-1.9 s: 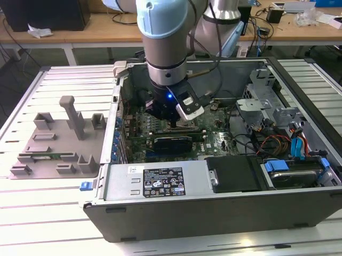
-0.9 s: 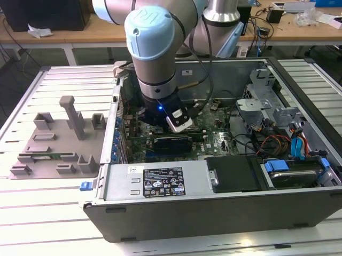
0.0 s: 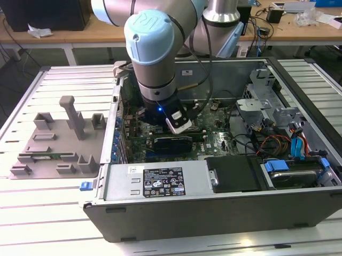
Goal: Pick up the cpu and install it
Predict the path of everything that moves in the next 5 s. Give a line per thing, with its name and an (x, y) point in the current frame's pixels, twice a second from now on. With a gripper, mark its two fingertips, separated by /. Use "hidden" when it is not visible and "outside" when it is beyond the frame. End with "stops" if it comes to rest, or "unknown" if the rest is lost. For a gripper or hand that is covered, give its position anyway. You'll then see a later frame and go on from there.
gripper: (166, 129)/(166, 129) (167, 128)/(167, 128) (167, 126)/(167, 126) (167, 123)/(167, 123) (167, 119)/(167, 119) (167, 116)/(167, 117) (168, 115)/(168, 115) (175, 115)/(175, 115) (178, 117)/(178, 117) (178, 119)/(178, 119) (178, 121)/(178, 121)

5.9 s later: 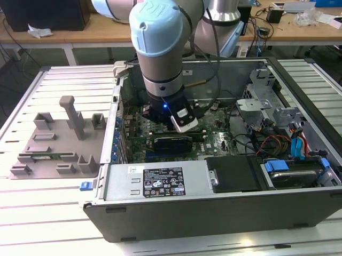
gripper: (172, 127)/(172, 127) (170, 129)/(170, 129) (169, 129)/(168, 129) (167, 130)/(167, 130) (164, 130)/(164, 130) (164, 129)/(164, 129) (164, 129)/(164, 129) (164, 128)/(164, 128) (164, 125)/(164, 125) stops

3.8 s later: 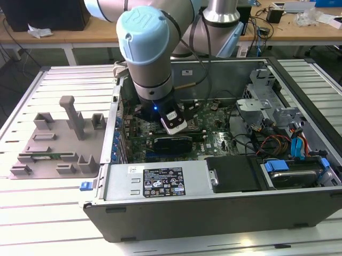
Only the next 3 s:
gripper: (164, 126)/(164, 126) (164, 124)/(164, 124) (165, 124)/(164, 124) (168, 122)/(168, 122) (174, 118)/(174, 118) (182, 117)/(181, 117) (182, 117)/(182, 117)

